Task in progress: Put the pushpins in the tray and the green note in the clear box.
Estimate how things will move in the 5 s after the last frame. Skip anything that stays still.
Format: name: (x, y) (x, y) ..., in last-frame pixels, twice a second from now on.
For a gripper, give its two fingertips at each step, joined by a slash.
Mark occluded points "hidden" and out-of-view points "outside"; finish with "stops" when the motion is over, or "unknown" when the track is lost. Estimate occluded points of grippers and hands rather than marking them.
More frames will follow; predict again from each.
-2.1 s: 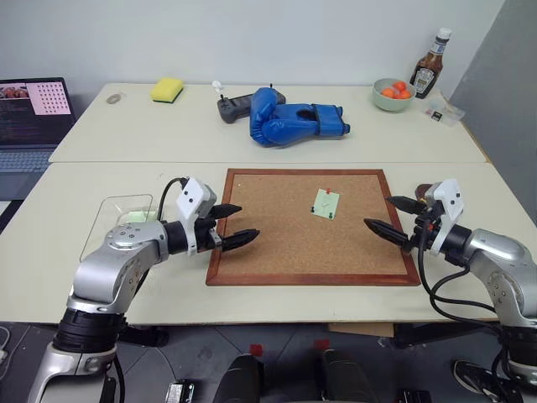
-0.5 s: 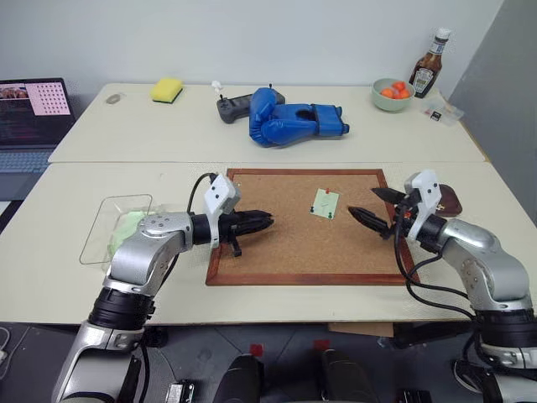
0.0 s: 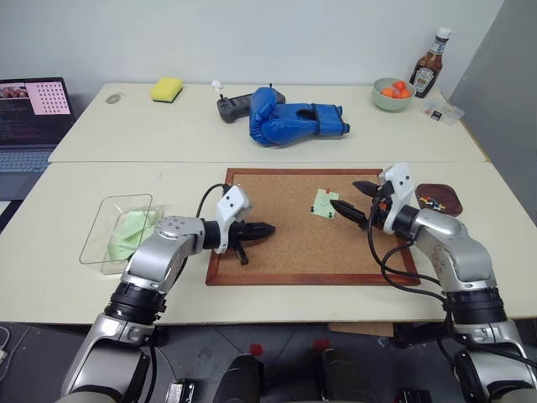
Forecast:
left gripper: (274, 227)/(275, 230) (277, 233)/(278, 235) (277, 233)/(277, 235) (276, 233)/(277, 236) (276, 233)/(276, 236) (276, 234)/(277, 236) (275, 235)/(276, 238) stops
right gripper: (352, 183)/(330, 201) (335, 178)/(315, 194) (329, 184)/(317, 193) (326, 186)/(325, 189) (327, 183)/(325, 186) (350, 175)/(348, 177) (449, 171)/(446, 174) (439, 182)/(435, 186) (433, 186)/(425, 190) (390, 189)/(368, 207) (355, 199)/(340, 215)

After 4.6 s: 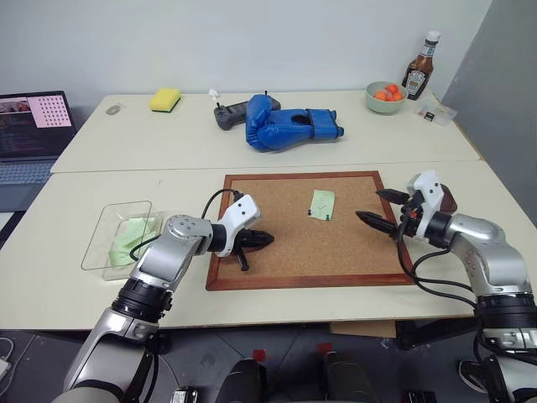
green pushpin: (327, 217) (327, 217) (326, 217) hidden hidden hidden hidden hidden hidden (426, 194) (424, 194)
right gripper: (376, 192)/(355, 212) (350, 201)/(336, 216) (324, 209)/(316, 219) (327, 207)/(324, 211) (344, 188)/(342, 191) (386, 179)/(383, 182) (433, 183)/(425, 187) (416, 178)/(397, 187) (362, 183)/(342, 202) (315, 205)/(303, 226) (306, 206)/(299, 219)

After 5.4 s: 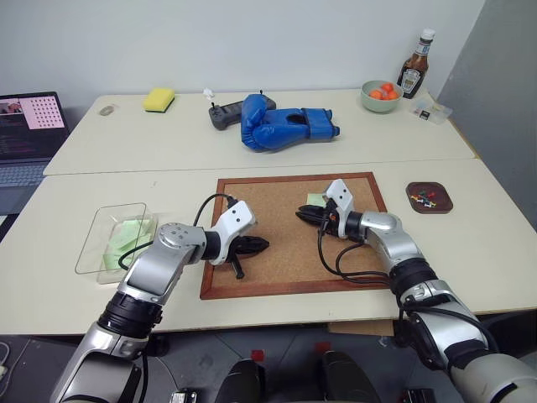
red pushpin: (431, 195) hidden hidden hidden (444, 196) (443, 196) (443, 196) (443, 197) (447, 199) hidden hidden
green pushpin: (423, 193) hidden hidden hidden (435, 195) (435, 195) (435, 195) (435, 195) (439, 196) hidden hidden
green paper note: (317, 207) (332, 198) (347, 187) (347, 179) (336, 181) (333, 184) hidden hidden (329, 197) (340, 203) (351, 210)
left gripper: (268, 242)/(269, 245) (272, 241)/(273, 244) (281, 230)/(285, 236) (297, 209)/(311, 219) (309, 193)/(333, 201) (318, 183)/(336, 188) (326, 180)/(330, 182) (324, 183)/(327, 184) (323, 191)/(325, 193) (334, 195)/(336, 198) (344, 200)/(347, 203)
right gripper: (299, 207)/(295, 213) (313, 187)/(311, 190) (329, 164)/(327, 168) (332, 155)/(331, 158) (322, 156)/(320, 160) (317, 161)/(316, 164) (315, 163)/(314, 166) (318, 162)/(316, 165) (357, 159)/(356, 161) (394, 170)/(392, 173) (431, 182)/(427, 185)

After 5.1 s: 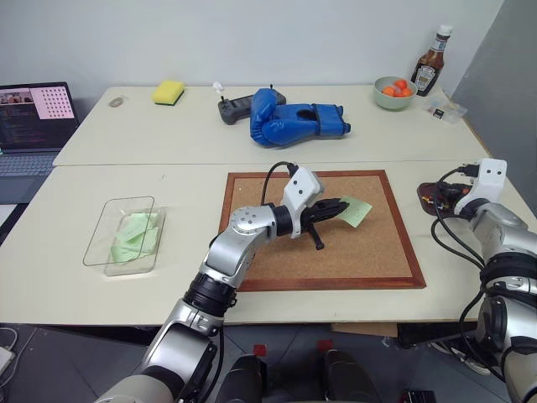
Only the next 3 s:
green paper note: (353, 211) (352, 209) (352, 209) (328, 194) (273, 181) (146, 195) (134, 225)
left gripper: (347, 201)/(349, 204) (345, 199)/(348, 203) (345, 199)/(348, 202) (320, 185)/(323, 188) (263, 173)/(267, 176) (134, 188)/(138, 190) (96, 209)/(117, 204)
right gripper: (438, 184)/(435, 187) (439, 182)/(428, 183) (439, 182)/(420, 182) (428, 173)/(403, 179) (396, 168)/(370, 185) (313, 186)/(298, 219) (294, 185)/(282, 221)

